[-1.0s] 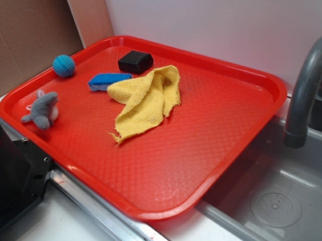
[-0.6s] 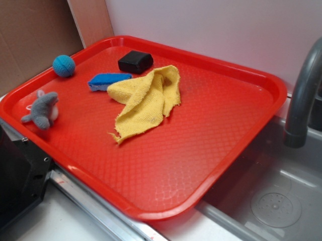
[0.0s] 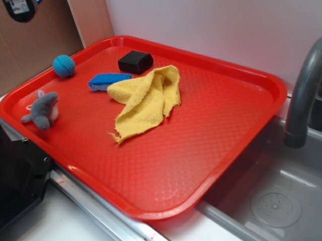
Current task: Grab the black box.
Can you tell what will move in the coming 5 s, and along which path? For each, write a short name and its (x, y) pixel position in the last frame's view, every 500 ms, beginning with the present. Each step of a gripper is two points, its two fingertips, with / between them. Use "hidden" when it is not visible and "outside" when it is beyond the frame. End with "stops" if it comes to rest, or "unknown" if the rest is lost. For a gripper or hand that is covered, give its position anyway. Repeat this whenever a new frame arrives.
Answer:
black box: (135, 62) (135, 62) (135, 62) (135, 62) (135, 62) (135, 62) (135, 62) (136, 62) (137, 63) (124, 46) (112, 24)
robot's right gripper: (42, 5)/(40, 17) (77, 12)/(66, 28) (113, 16)/(99, 34) (127, 27)/(115, 46) (139, 40)/(125, 58) (145, 47)/(129, 65) (146, 53)/(129, 71) (146, 59)/(129, 77) (147, 61)/(132, 78) (127, 42)/(124, 60) (110, 30)/(127, 39)

